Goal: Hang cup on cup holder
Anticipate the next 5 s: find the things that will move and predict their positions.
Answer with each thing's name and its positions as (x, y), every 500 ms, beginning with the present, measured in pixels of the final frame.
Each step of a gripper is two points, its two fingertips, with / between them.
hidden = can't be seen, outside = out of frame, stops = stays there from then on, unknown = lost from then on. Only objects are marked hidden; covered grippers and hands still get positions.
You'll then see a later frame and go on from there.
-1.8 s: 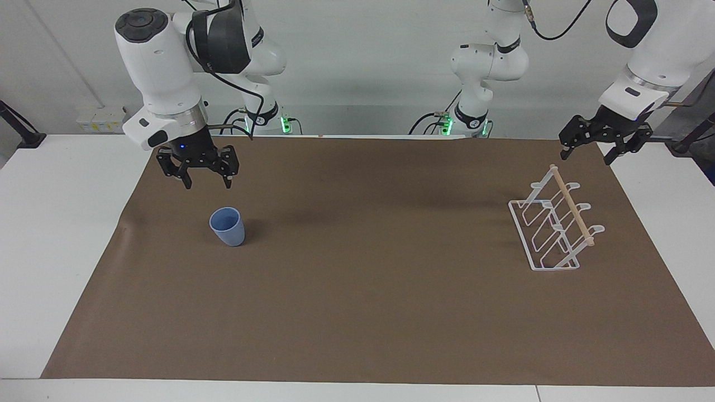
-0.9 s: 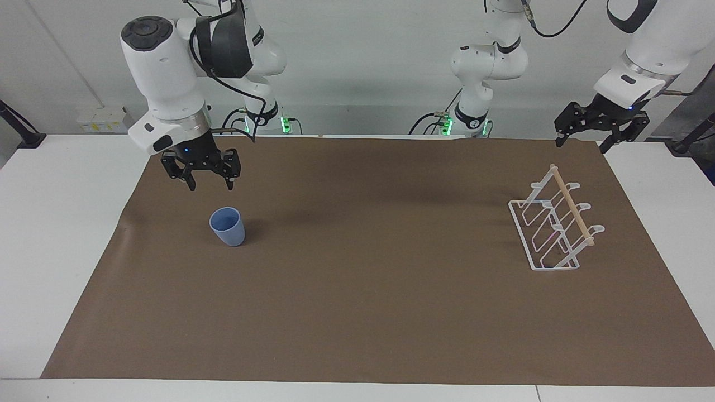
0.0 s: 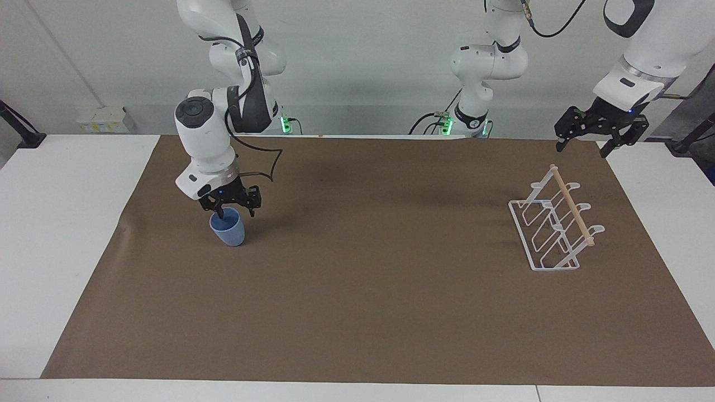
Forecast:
blue plastic cup: (228, 227) (228, 227) (229, 226) (223, 219) (214, 190) (241, 175) (317, 157) (378, 140) (389, 135) stops
robot's left gripper: (562, 149)/(603, 153) (561, 148)/(602, 153) (560, 147)/(601, 152) (559, 148)/(600, 153) (561, 148)/(602, 152) (560, 149)/(601, 154) (559, 150)/(601, 155) (547, 151)/(590, 160) (532, 149)/(570, 173) (483, 139)/(507, 168) (440, 135)/(453, 163)
robot's right gripper: (223, 217)/(252, 215) (231, 222)/(254, 220) (241, 222)/(242, 222) (236, 215)/(238, 215) (226, 180)/(228, 180) (249, 165)/(250, 164) (324, 146)/(326, 145) (387, 131)/(388, 131) stops

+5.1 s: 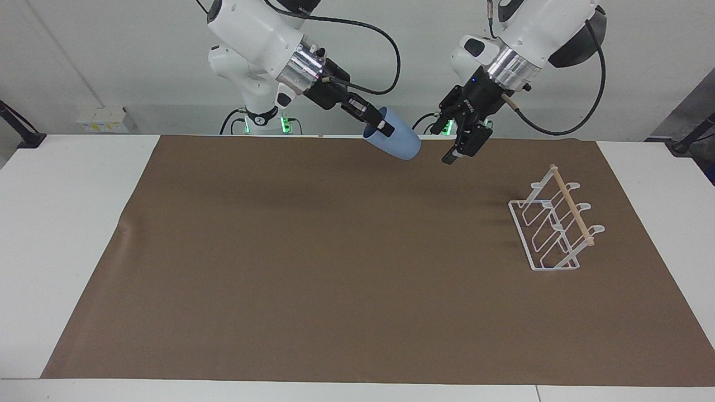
blue plastic cup: (392, 135) (392, 135) (392, 135) (393, 135) (407, 142) (458, 163) (516, 185) (563, 211) (578, 221) (583, 216) (582, 212)
robot's left gripper: (436, 134)/(448, 162) (410, 128)/(419, 156) (395, 137)/(402, 160) (395, 139)/(401, 160) (404, 143)/(412, 164) (454, 164)/(466, 183) (523, 178)/(538, 197) (574, 205)/(589, 226) (589, 213)/(600, 235) (595, 206)/(607, 226) (595, 200)/(606, 219)
robot's right gripper: (391, 132)/(391, 132) (391, 132)/(391, 132) (390, 133)/(391, 133) (391, 132)/(392, 133) (387, 130)/(395, 134) (385, 131)/(395, 133) (355, 152)/(363, 149) (287, 159)/(296, 157) (217, 168)/(227, 166) (224, 167)/(244, 165) (215, 163)/(255, 159)

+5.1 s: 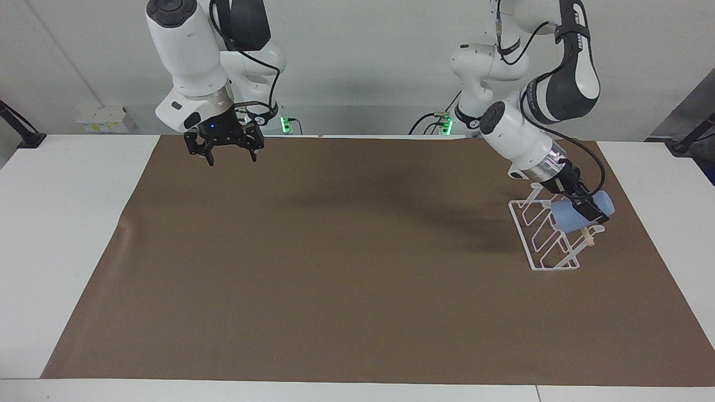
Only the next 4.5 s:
blue plastic cup: (582, 211) (581, 212) (579, 214) (547, 238) (542, 239) stops
robot's left gripper: (595, 200)/(606, 219) (593, 202)/(605, 219) (592, 202)/(604, 220) (589, 199)/(606, 219) (573, 186)/(605, 198) (552, 166)/(594, 175) (549, 148)/(592, 154) (555, 141)/(597, 146) (554, 138)/(595, 143) (564, 136)/(605, 140)

